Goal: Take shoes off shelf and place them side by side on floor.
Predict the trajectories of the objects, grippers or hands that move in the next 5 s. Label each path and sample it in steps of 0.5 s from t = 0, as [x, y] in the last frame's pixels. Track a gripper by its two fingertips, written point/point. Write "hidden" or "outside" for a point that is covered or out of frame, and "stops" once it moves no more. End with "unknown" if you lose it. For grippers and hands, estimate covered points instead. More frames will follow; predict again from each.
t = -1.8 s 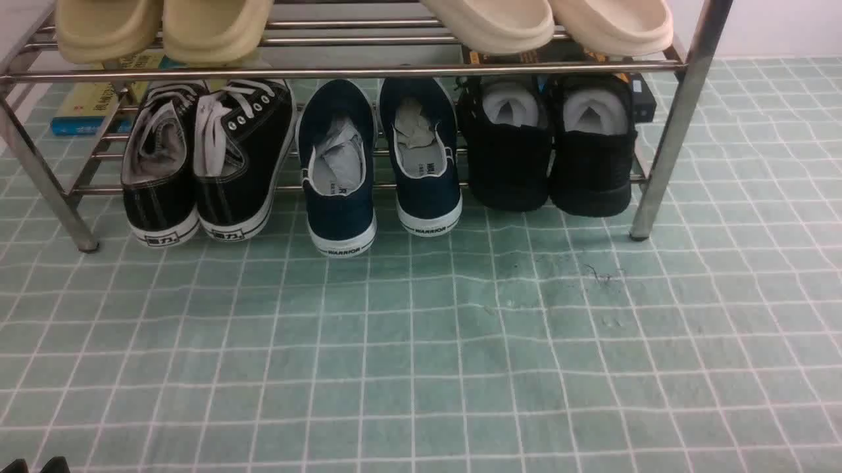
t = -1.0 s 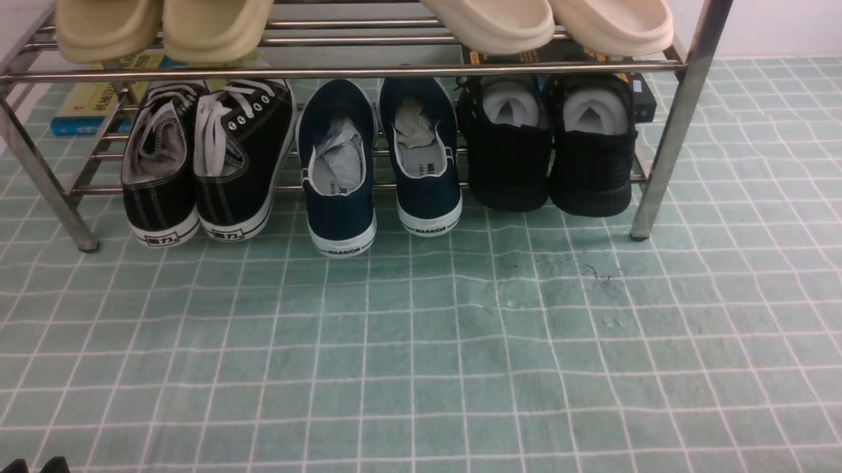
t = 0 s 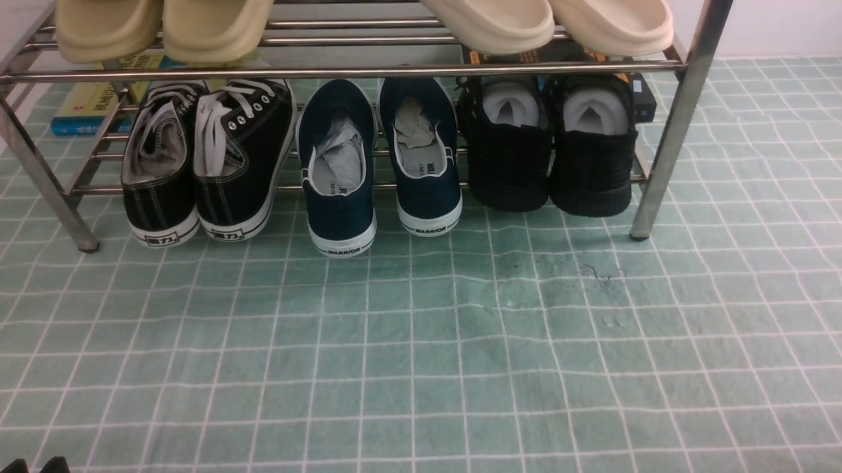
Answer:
black lace-up sneaker: [505, 134] [505, 134] [505, 134] [505, 134] [505, 134] [505, 134] [505, 134] [511, 135] [529, 139] [564, 147] [622, 172]
black lace-up sneaker: [591, 137] [591, 137] [591, 137] [591, 137] [591, 137] [591, 137] [591, 137] [597, 143] [609, 155] stops
robot's right gripper: outside outside [820, 372]/[822, 372] [595, 225]/[601, 222] [497, 143]/[530, 112] [489, 148]/[519, 115] [473, 155]/[513, 124] [497, 136]/[499, 134] [513, 132]/[515, 130] [534, 102]/[536, 100] [631, 95]/[633, 93]

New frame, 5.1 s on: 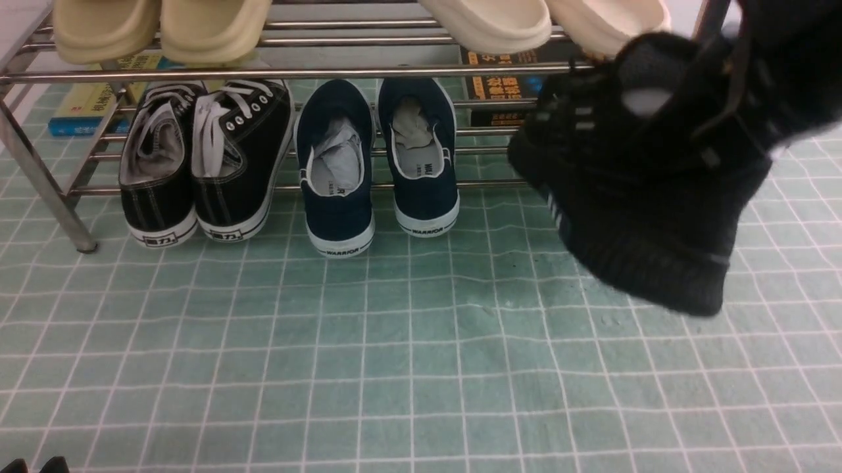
black lace-up sneaker: [634, 177] [590, 209] [546, 241] [501, 273] [480, 331] [467, 365] stops
black lace-up sneaker: [609, 155] [609, 155] [609, 155] [609, 155] [609, 155] [609, 155] [609, 155] [609, 155] [609, 155] [624, 184] [646, 255]
robot's right gripper: [630, 155]/[632, 153] [526, 317]/[528, 314] [488, 313]/[491, 309] [476, 290]/[479, 287] [437, 349]/[457, 336] [433, 238]/[472, 220] [570, 165]/[586, 160] [567, 147]/[612, 129] [552, 178]/[591, 161] [587, 186]/[589, 185] [642, 280]/[644, 279]

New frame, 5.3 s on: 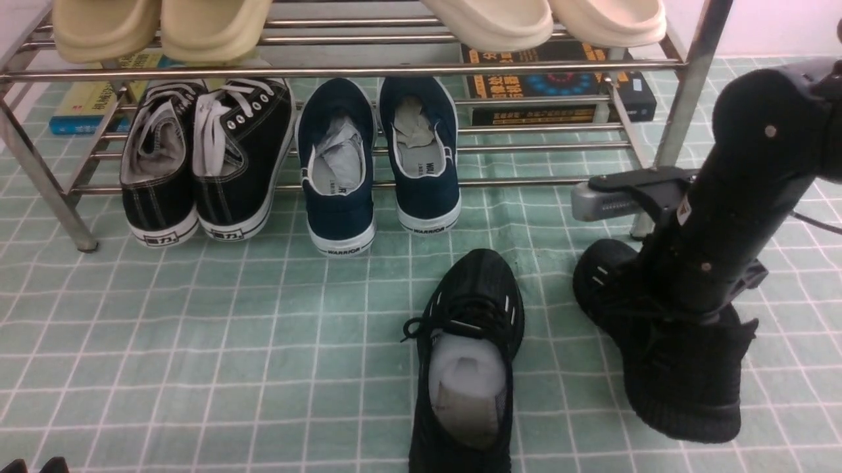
black lace-up sneaker: [663, 340] [630, 346] [596, 352] stops
robot's right gripper: [633, 343]/[635, 343] [611, 327]/[613, 327] [549, 385]/[576, 378] [605, 344]/[648, 322] outside [839, 385]/[839, 385] [815, 412]/[816, 412] [828, 430]/[829, 430] outside stops

